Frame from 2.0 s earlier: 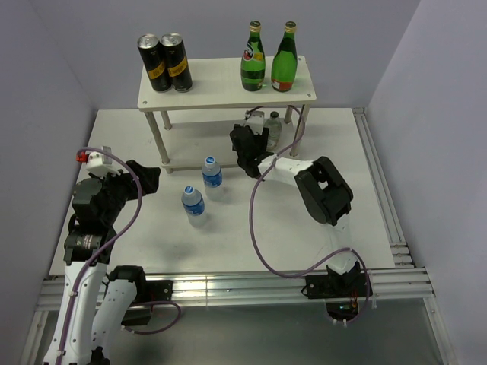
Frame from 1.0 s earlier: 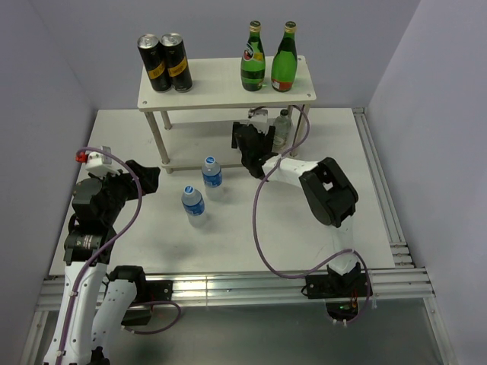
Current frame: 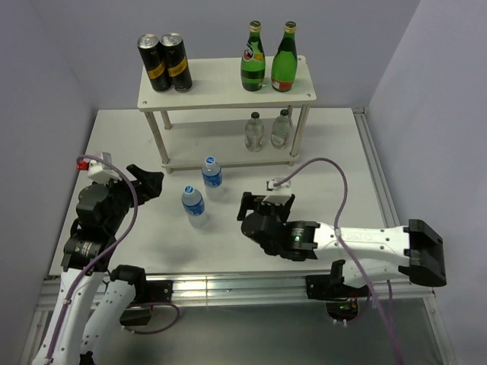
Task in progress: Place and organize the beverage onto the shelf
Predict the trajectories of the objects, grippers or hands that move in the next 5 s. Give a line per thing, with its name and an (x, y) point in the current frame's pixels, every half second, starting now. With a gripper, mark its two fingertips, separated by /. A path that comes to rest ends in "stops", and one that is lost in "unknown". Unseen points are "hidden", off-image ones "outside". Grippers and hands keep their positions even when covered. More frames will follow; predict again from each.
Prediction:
blue-label plastic water bottle: (194, 206) (194, 206) (194, 206) (194, 206) (191, 196) (175, 171) (177, 146) (184, 135) stops
robot's left gripper: (138, 181)/(161, 173) (171, 204)/(196, 196) (177, 222)/(204, 215) (179, 213)/(205, 208) (186, 196)/(201, 194) (168, 176)/(184, 173) (172, 149)/(187, 146) (178, 137)/(193, 134) (174, 135)/(198, 130) (165, 143)/(190, 137) (158, 165)/(185, 157)
robot's right gripper: (243, 198)/(271, 200) (264, 217)/(293, 218) (275, 218)/(303, 220) (279, 216)/(307, 219) (280, 217)/(309, 220) stops

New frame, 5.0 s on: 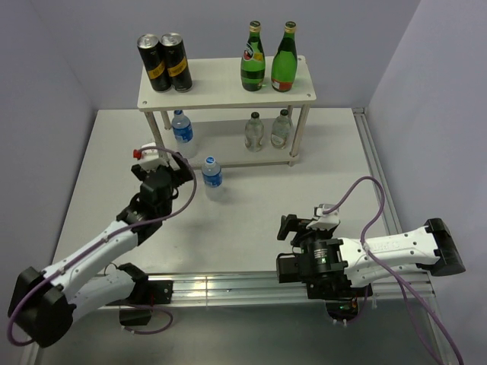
blue-label plastic water bottle: (213, 178) (213, 178) (213, 178) hidden (212, 147) hidden hidden (205, 133) stops
robot's left gripper: (159, 167)/(185, 159) (185, 198)/(210, 197) (201, 183)/(225, 183) (207, 172)/(220, 172) (206, 155)/(220, 156) (202, 138)/(216, 138) (198, 137)/(212, 136) (196, 136)/(218, 133) (197, 151)/(220, 149) (173, 176)/(199, 171) (134, 163)/(164, 158)
robot's right gripper: (284, 216)/(312, 219) (283, 216)/(311, 219) (282, 216)/(311, 219) (282, 216)/(311, 219) (282, 217)/(310, 219) (281, 217)/(310, 220) (281, 218)/(309, 220) (281, 218)/(309, 220) (279, 218)/(308, 221) (266, 204)/(296, 207) (294, 168)/(329, 168)

